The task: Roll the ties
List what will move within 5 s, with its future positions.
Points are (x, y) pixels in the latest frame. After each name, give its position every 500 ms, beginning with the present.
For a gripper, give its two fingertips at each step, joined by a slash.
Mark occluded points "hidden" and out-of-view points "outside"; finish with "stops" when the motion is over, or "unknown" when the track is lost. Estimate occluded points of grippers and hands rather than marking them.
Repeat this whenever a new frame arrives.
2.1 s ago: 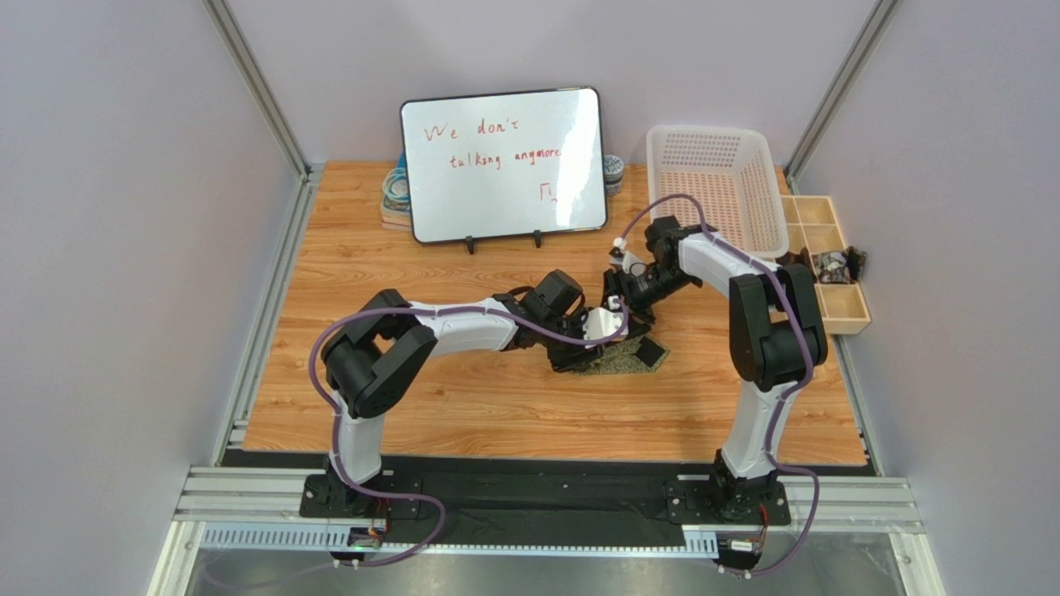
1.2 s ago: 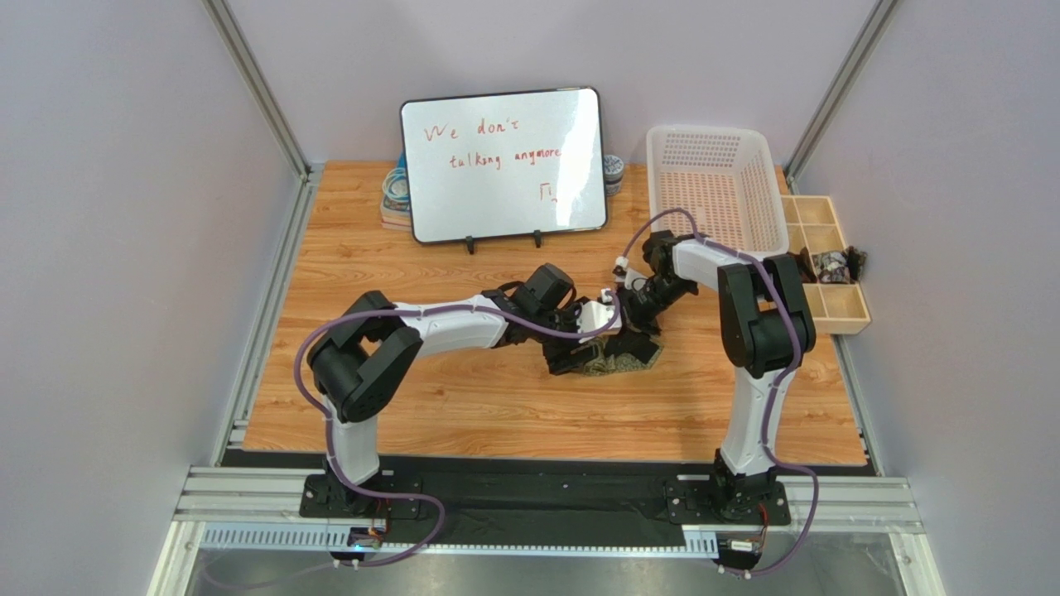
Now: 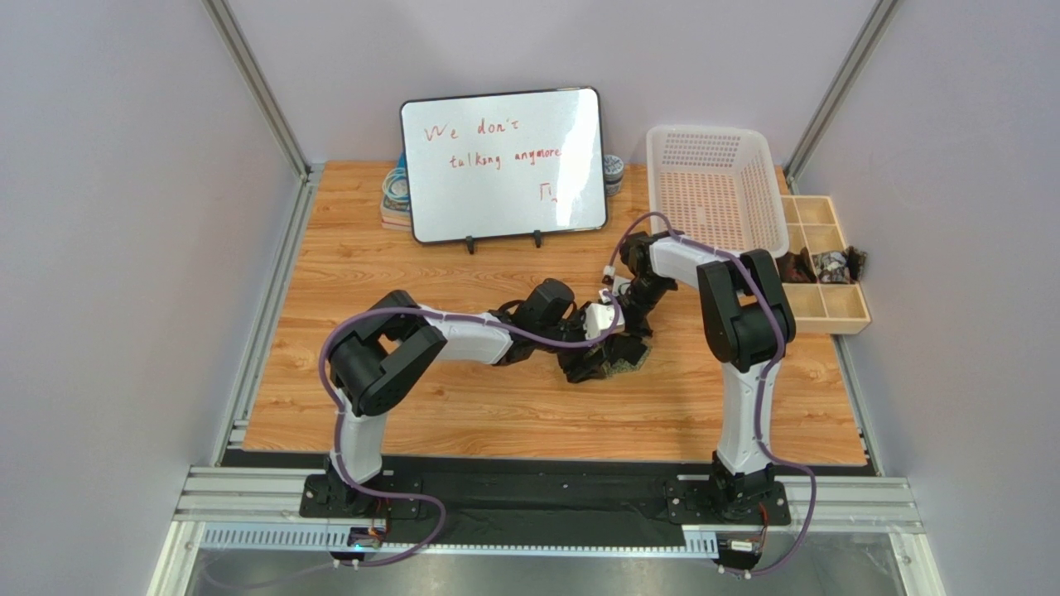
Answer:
robot's right gripper: (606, 366)/(606, 366) (604, 366)/(604, 366) (606, 357)/(615, 361) (605, 341)/(615, 346) (605, 356)/(605, 356) (605, 355)/(605, 355) (610, 355)/(610, 355) (618, 355)/(618, 355) (611, 357)/(611, 357) (615, 339)/(624, 342) (601, 333)/(619, 343)

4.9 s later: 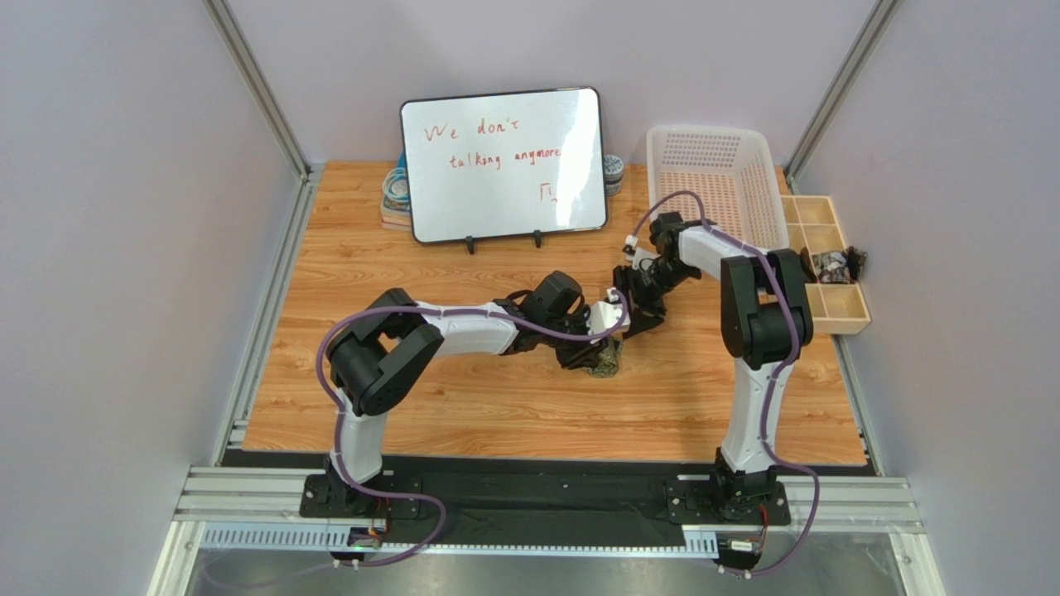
green patterned tie: (603, 356) (603, 356) (603, 356) (604, 356) (604, 356) (601, 356) (603, 356) (601, 354) (601, 353) (609, 334) (728, 266)
robot's left gripper: (593, 352)/(596, 364) (592, 352)/(595, 364) (592, 352)/(595, 364) (592, 352)/(595, 364) (592, 352)/(595, 364) (590, 352)/(593, 364) (590, 352)/(593, 364) (589, 351)/(592, 363) (587, 347)/(592, 366) (563, 331)/(577, 368) (550, 328)/(563, 368)
robot's right gripper: (606, 331)/(623, 338) (598, 329)/(617, 346) (598, 325)/(617, 345) (609, 328)/(639, 346) (597, 330)/(624, 349) (592, 336)/(612, 354) (594, 344)/(612, 360) (593, 337)/(609, 353) (599, 343)/(600, 344) (610, 334)/(611, 335) (738, 255)/(739, 256)

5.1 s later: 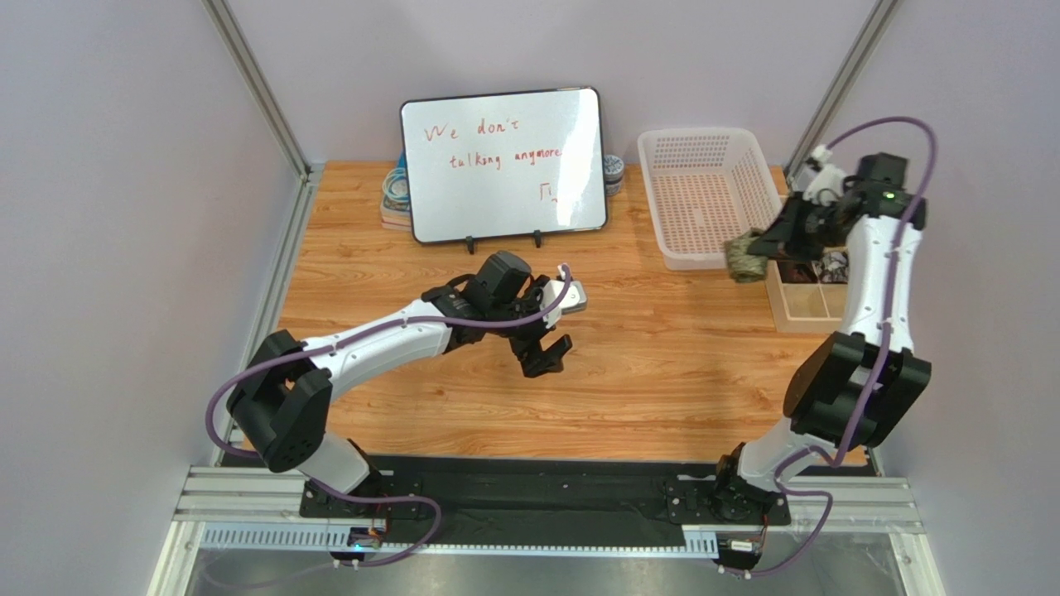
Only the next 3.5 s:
green patterned tie: (745, 257) (839, 283) (844, 288) (840, 286) (836, 285) hidden (831, 288) (837, 289)
robot's left gripper: (549, 328)/(562, 368) (533, 332)/(547, 371) (528, 328)/(542, 367) (528, 328)/(542, 367) (526, 326)/(540, 365) (519, 327)/(534, 366) (508, 317)/(525, 354) (451, 291)/(481, 311)
robot's right gripper: (753, 254)/(755, 254) (848, 283)/(850, 283) (858, 297)/(861, 298) (852, 291)/(854, 291) (841, 295)/(844, 295) (832, 296)/(843, 296) (825, 285)/(857, 286) (747, 251)/(794, 249)

